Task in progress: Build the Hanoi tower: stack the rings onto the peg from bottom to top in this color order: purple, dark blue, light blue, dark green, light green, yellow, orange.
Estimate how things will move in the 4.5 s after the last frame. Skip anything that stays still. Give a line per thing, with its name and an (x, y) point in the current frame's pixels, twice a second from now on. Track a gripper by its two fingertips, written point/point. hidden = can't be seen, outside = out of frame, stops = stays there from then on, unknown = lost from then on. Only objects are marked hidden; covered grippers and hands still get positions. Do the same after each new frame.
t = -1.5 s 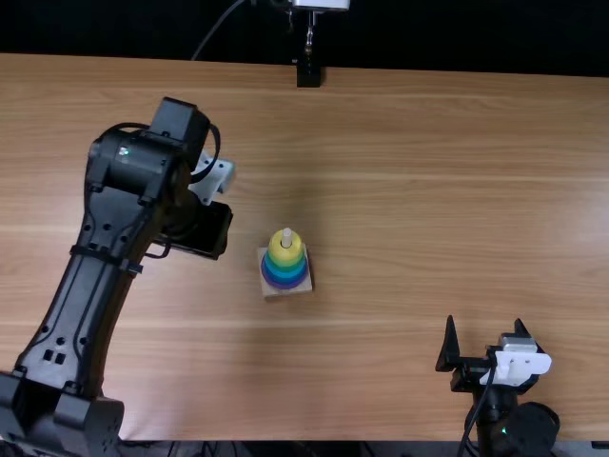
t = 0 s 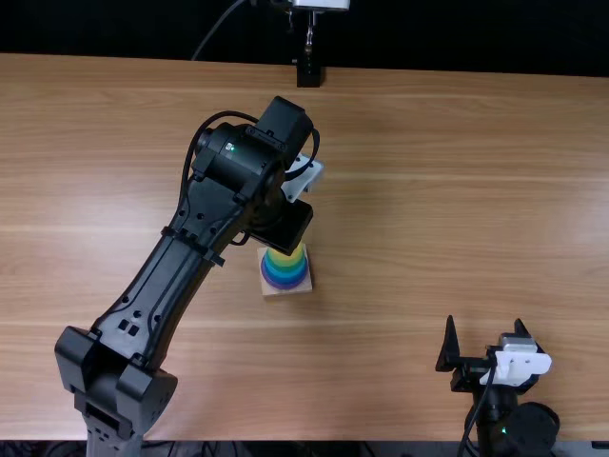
robot's left gripper: (269, 230)/(296, 242) (274, 231)/(300, 243) (271, 227)/(305, 243) (269, 205)/(318, 228) (180, 163)/(244, 181) (94, 226)/(167, 232) (89, 300)/(158, 304) (97, 323)/(161, 326) stops

